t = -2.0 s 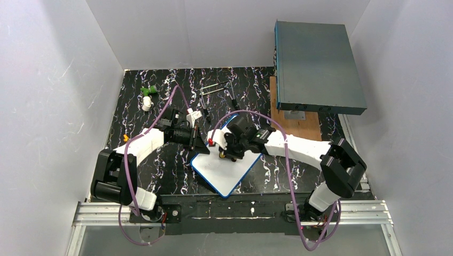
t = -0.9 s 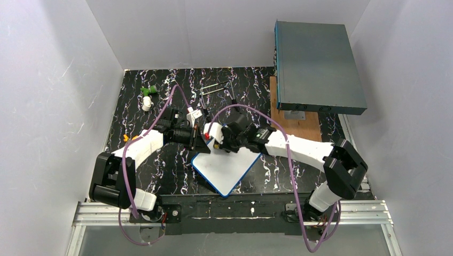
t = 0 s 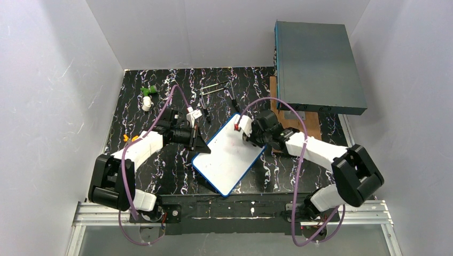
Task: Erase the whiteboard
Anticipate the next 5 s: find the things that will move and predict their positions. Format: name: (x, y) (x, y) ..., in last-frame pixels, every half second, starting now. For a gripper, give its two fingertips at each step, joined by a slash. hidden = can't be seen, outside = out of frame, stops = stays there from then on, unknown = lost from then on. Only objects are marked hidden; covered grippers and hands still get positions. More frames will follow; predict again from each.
blue-framed whiteboard: (229, 156) (228, 155) (227, 155) (227, 156) (228, 156) (226, 157) (220, 151) (217, 146) (217, 146) (217, 144) (218, 122)
yellow and black bone-shaped eraser: (252, 141) hidden hidden hidden hidden (254, 165) (282, 178) (280, 177) stops
robot's left gripper: (211, 152)/(211, 152) (211, 152)/(211, 152) (211, 150)/(211, 150) (211, 150)/(211, 150) (212, 151)/(212, 151) (210, 150)/(210, 151) (207, 140)/(207, 140) (206, 137)/(206, 137) (206, 137)/(206, 137) (205, 132)/(206, 133) (208, 106)/(208, 106)
robot's right gripper: (250, 139)/(250, 139) (230, 165)/(230, 165) (207, 167)/(207, 167) (248, 138)/(248, 138) (246, 152)/(246, 151) (264, 159)/(264, 159) (282, 181)/(283, 168) (280, 178)/(283, 163) (279, 176)/(283, 160) (276, 178)/(278, 160) (277, 181)/(279, 164)

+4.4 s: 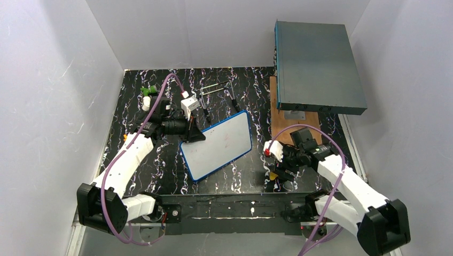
blue-framed whiteboard: (217, 146) (218, 125) (220, 97) (219, 85) (217, 85) (215, 85) (216, 88) stops
robot's left gripper: (205, 137)/(206, 137) (206, 119)/(206, 120) (208, 88)/(209, 88) (209, 75)/(209, 75) (202, 74)/(202, 75) (203, 76)/(203, 76) (204, 79)/(204, 79) (206, 81)/(206, 81) (206, 79)/(208, 81) (201, 76)/(208, 84) (195, 71)/(206, 81)

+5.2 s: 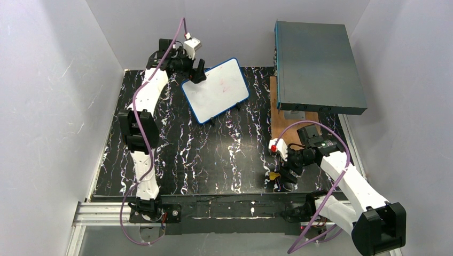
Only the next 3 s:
robot's left gripper: (194, 68)/(206, 77) (175, 77)/(192, 83) (161, 125)/(180, 128) (151, 138)/(172, 136) (150, 142)/(171, 140) (151, 146)/(172, 148) (152, 146)/(174, 150)
robot's right gripper: (279, 180)/(282, 165) (281, 178)/(285, 161) (297, 139)/(313, 120) (303, 121)/(325, 113) (304, 122)/(327, 115) (301, 124)/(321, 118) (300, 125)/(319, 118)

